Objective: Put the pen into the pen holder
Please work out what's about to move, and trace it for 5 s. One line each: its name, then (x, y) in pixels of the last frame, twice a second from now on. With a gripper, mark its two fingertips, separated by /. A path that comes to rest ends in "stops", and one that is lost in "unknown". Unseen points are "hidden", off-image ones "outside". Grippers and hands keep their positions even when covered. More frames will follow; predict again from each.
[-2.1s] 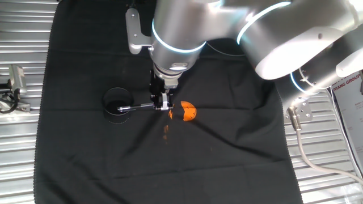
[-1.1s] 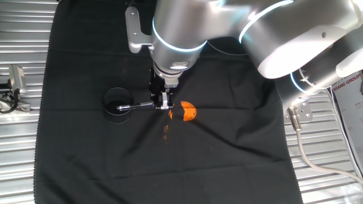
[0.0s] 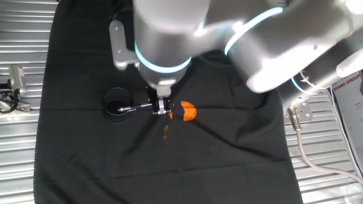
black and silver pen: (142, 105) (142, 104) (142, 104) (142, 100) (140, 96) (139, 96) (138, 97) (137, 97) (136, 95) (134, 94) (132, 95)
gripper: (156, 103)/(156, 101) (156, 103)/(156, 100) (157, 103)/(156, 101) (156, 98)/(156, 96) (154, 93)/(154, 91) (151, 93)/(151, 91) (149, 94)/(149, 92) (148, 94)/(148, 92) (149, 92)/(148, 90) (144, 91)/(144, 88) (144, 90)/(143, 88)

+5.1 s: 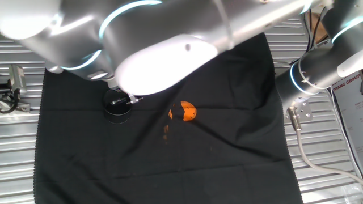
black and silver pen: (132, 95) hidden (124, 99) (126, 97) (121, 99) (120, 99) (119, 100) stops
gripper: (143, 90)/(142, 88) (138, 92)/(137, 90) (134, 92)/(134, 90) (132, 92)/(132, 90) (131, 92)/(130, 90) (130, 93)/(129, 91) (129, 94)/(129, 92) (130, 94)/(129, 92) (130, 97)/(127, 89) (130, 100)/(126, 88) (124, 98)/(121, 85)

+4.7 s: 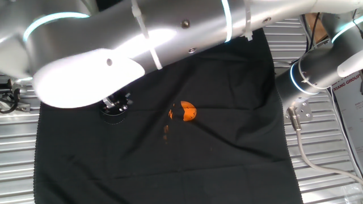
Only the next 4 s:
gripper: (129, 100)/(126, 88) (127, 98)/(124, 85) (130, 96)/(130, 93) (140, 98)/(140, 98) (153, 104)/(153, 104) (156, 105)/(156, 105) (159, 108)/(158, 102) (160, 112)/(158, 98) (161, 112)/(159, 98)

